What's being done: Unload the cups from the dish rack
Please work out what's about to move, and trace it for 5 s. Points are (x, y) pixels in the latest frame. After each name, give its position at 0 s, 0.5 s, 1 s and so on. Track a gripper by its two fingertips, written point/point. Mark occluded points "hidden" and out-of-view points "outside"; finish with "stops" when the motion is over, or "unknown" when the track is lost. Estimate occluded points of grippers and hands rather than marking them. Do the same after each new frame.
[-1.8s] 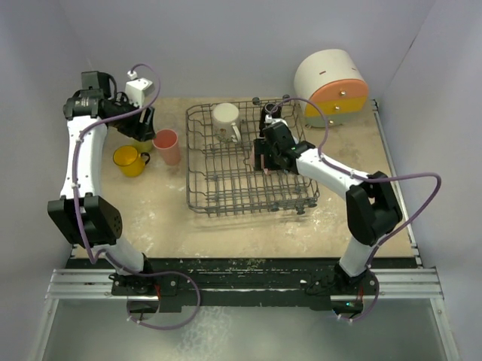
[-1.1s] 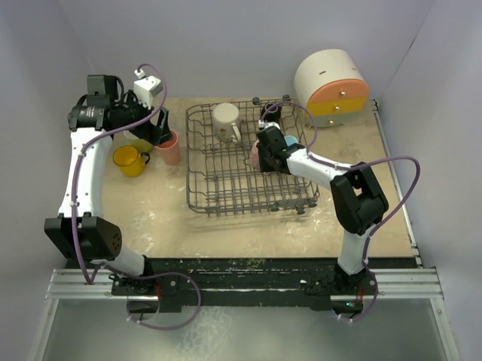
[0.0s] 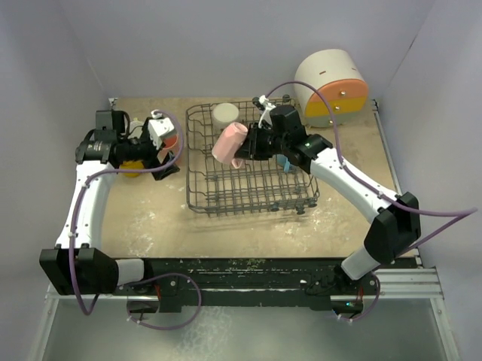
pink mug: (230, 144) (207, 141) (193, 141) (189, 142) (181, 151) (159, 168) (157, 176) (162, 175) (165, 171) stops
robot's left gripper: (167, 146)/(180, 168) (171, 139)/(181, 167) (174, 135)/(182, 153) (176, 132)/(178, 133) (167, 141)/(169, 143) (147, 163)/(148, 165) (148, 169)/(149, 171) (153, 169)/(154, 171) (154, 161)/(161, 168) (144, 135)/(160, 151) (139, 109)/(161, 131)
robot's right gripper: (237, 154)/(240, 154) (214, 153)/(215, 155) (200, 153)/(200, 155) (195, 155)/(195, 157) (218, 139)/(225, 151) (257, 136)/(273, 145) (264, 139)/(282, 147) (266, 140)/(283, 147) (266, 140)/(283, 147) (278, 142)/(301, 149) (289, 155)/(312, 158)

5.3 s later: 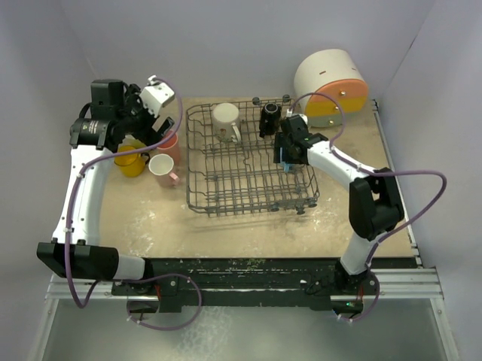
light blue mug: (288, 152) (288, 152) (288, 151) (273, 146) (245, 139) (216, 146) (206, 149) (197, 145) (158, 153) (123, 166) (121, 172)
robot's left gripper: (143, 113)/(165, 135) (156, 140)/(176, 157) (161, 139)/(181, 156) (164, 135)/(182, 155) (171, 137)/(184, 163) (176, 130)/(189, 158) (183, 123)/(193, 150) (188, 128)/(188, 129) (166, 132)/(166, 133) (111, 168)/(111, 169) (105, 179)/(106, 180)
robot's right gripper: (280, 159)/(300, 159) (282, 162)/(295, 161) (285, 161)/(289, 161) (284, 144)/(288, 145) (246, 149)/(248, 150) (219, 162)/(219, 163) (212, 163)/(210, 165) (203, 158)/(201, 161) (226, 136)/(229, 151) (247, 140)/(267, 148) (256, 144)/(280, 149)

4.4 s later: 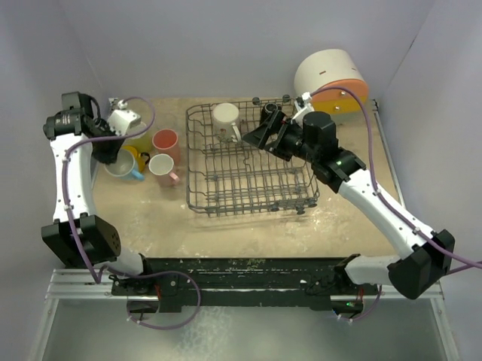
light blue mug: (123, 165) (121, 171) (120, 178) (119, 183) stops
floral mug with green interior: (227, 123) (227, 123) (227, 123) (227, 123) (227, 123) (227, 123) (227, 123) (226, 122) (224, 107) (223, 91) (217, 118)
robot's left gripper: (115, 160)/(116, 160) (105, 180)/(105, 181) (109, 181)/(110, 181) (104, 175)/(115, 180) (94, 150)/(118, 161) (118, 143)/(140, 155) (128, 139)/(149, 151) (131, 140)/(152, 152) (143, 148)/(161, 161) (148, 142)/(165, 157) (153, 136)/(168, 160)
robot's right gripper: (245, 137)/(264, 146) (255, 144)/(279, 149) (258, 144)/(283, 148) (248, 135)/(273, 135) (232, 129)/(253, 124) (226, 135)/(241, 130) (231, 134)/(234, 132) (231, 132)/(234, 131) (231, 125)/(234, 124) (231, 105)/(234, 104) (232, 131)/(235, 131)

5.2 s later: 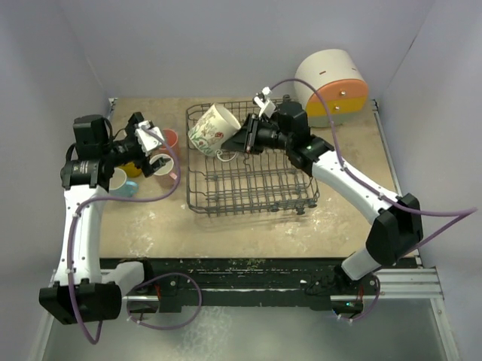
floral mug with green interior: (214, 131) (207, 130) (197, 136) (192, 132) (187, 129) (181, 152) (158, 184) (147, 198) stops
robot's left gripper: (156, 129)/(170, 157) (160, 123)/(174, 153) (158, 104)/(174, 132) (165, 110)/(175, 127) (169, 118)/(170, 119) (170, 137)/(171, 137) (146, 171)/(146, 172) (136, 185)/(136, 185) (140, 190)/(141, 190) (139, 184)/(145, 192) (139, 154)/(153, 169)
robot's right gripper: (223, 145)/(225, 145) (216, 145)/(216, 147) (208, 150)/(207, 153) (200, 146)/(198, 149) (196, 148)/(195, 150) (207, 152)/(204, 166) (249, 135)/(250, 147) (265, 127)/(275, 137) (269, 130)/(282, 139) (271, 128)/(289, 137) (272, 111)/(294, 118)

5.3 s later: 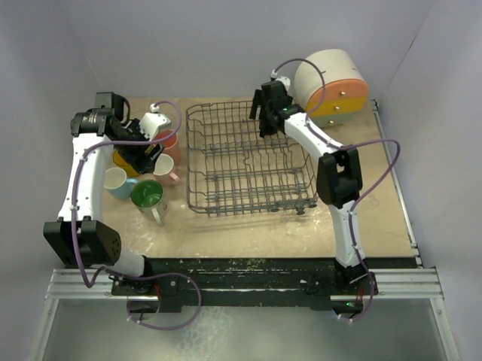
black mug with white interior: (270, 119) (270, 119) (270, 119) (270, 119) (273, 112) (270, 97) (245, 135) (229, 141) (213, 147) (200, 145) (190, 144)
robot's left gripper: (140, 155)/(154, 170) (143, 153)/(157, 169) (145, 149)/(159, 166) (146, 148)/(160, 165) (147, 142)/(162, 161) (150, 139)/(165, 161) (164, 145)/(174, 170) (176, 136)/(183, 163) (179, 119)/(189, 147) (182, 123)/(188, 139) (181, 127)/(182, 128)
robot's right gripper: (256, 114)/(277, 118) (261, 122)/(279, 125) (263, 126)/(274, 128) (266, 128)/(270, 129) (270, 121)/(274, 121) (269, 108)/(273, 109) (244, 148)/(246, 149) (219, 158)/(219, 160) (214, 161)/(213, 163) (202, 161)/(200, 163) (188, 159)/(186, 162)

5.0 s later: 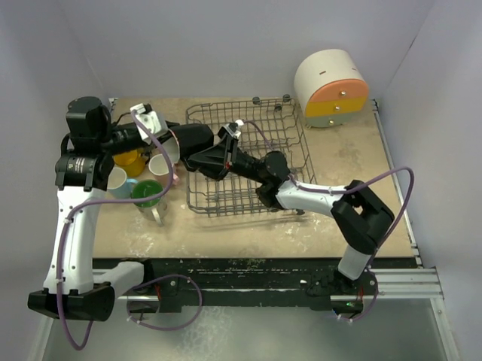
black mug with white interior: (189, 144) (180, 181) (180, 211) (185, 224) (191, 230) stops
robot's left gripper: (181, 127)/(182, 128) (183, 164)/(183, 166) (185, 202)/(185, 203) (191, 214)/(191, 216) (197, 219)/(196, 221) (195, 212)/(189, 232) (196, 190)/(191, 219) (145, 148)/(170, 163) (144, 180)/(170, 186) (149, 183)/(175, 190) (151, 190)/(177, 198)
robot's right gripper: (189, 158)/(187, 162) (241, 134)/(239, 146) (248, 141)/(254, 151) (258, 141)/(270, 148) (268, 145)/(281, 152) (270, 148)/(287, 156) (282, 147)/(305, 154) (321, 162)/(350, 167) (339, 169)/(369, 177) (348, 177)/(375, 192) (345, 185)/(371, 198)

